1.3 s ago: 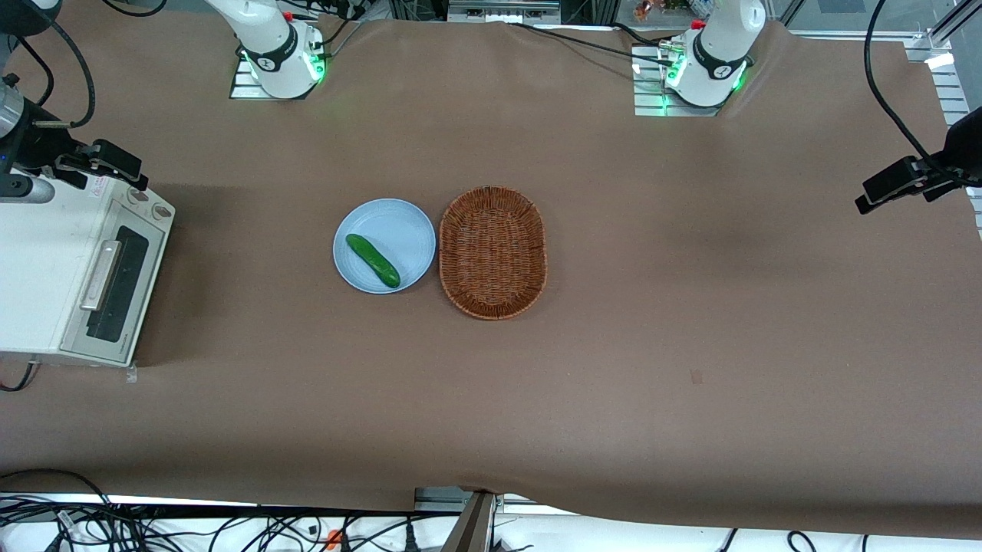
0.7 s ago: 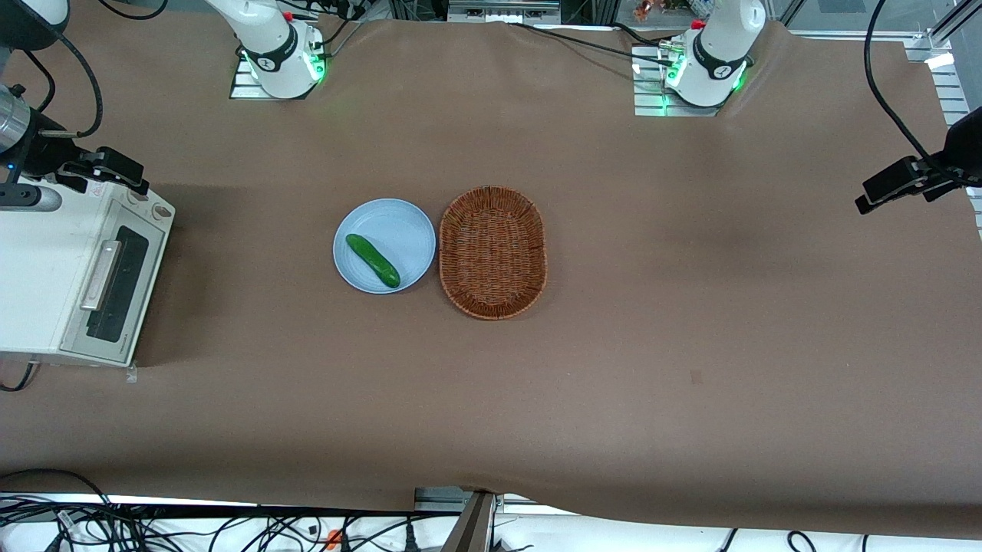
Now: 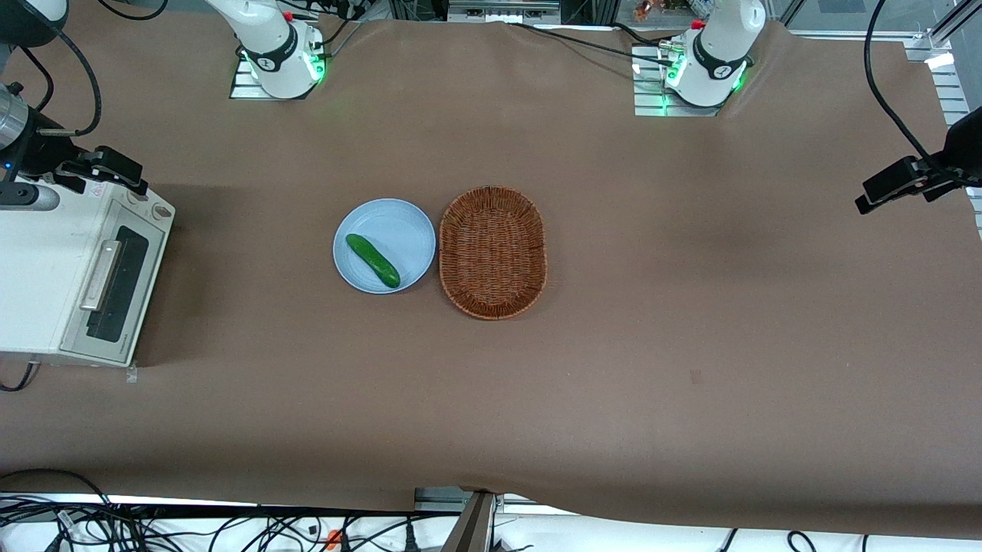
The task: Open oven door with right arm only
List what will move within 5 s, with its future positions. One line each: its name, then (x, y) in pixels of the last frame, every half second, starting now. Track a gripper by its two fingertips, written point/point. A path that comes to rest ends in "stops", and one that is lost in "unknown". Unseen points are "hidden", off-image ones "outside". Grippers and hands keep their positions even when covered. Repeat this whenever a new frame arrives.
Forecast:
left gripper: (143, 196)/(147, 184) (146, 197)/(151, 186) (148, 200)/(153, 189) (154, 207)/(158, 197) (149, 211)/(153, 200) (129, 221)/(134, 210) (112, 255)/(118, 245) (102, 277)/(111, 272) stops

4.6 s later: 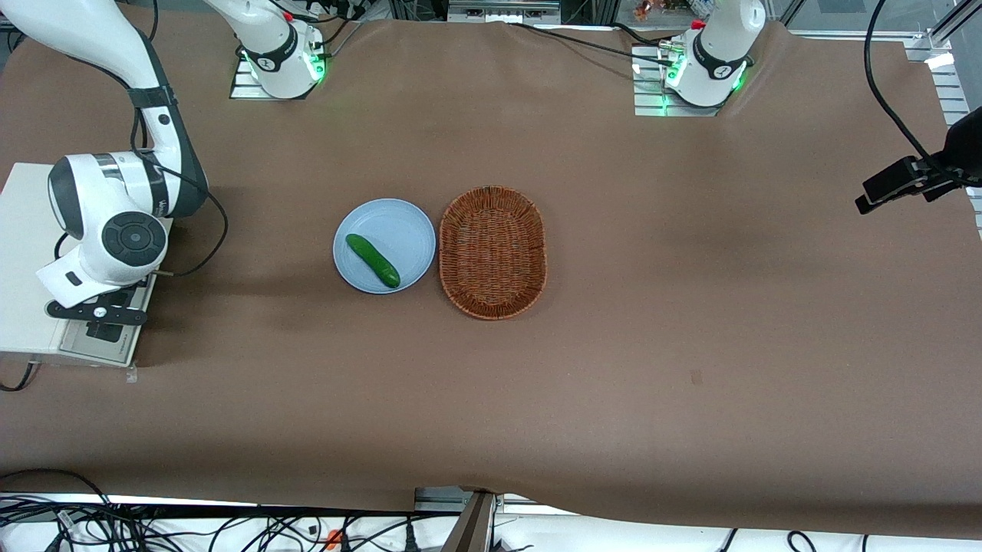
white toaster oven door: (115, 285) (115, 285) (124, 285) (143, 287) (168, 294) (178, 298) stops
left gripper: (98, 276)/(110, 278) (98, 276)/(109, 278) (115, 275)/(126, 276) (154, 280)/(164, 282) (196, 291)/(205, 293) (209, 297)/(218, 298) (211, 292)/(221, 291) (218, 281)/(225, 274) (192, 247)/(195, 236) (142, 222)/(146, 210) (130, 205)/(135, 193)

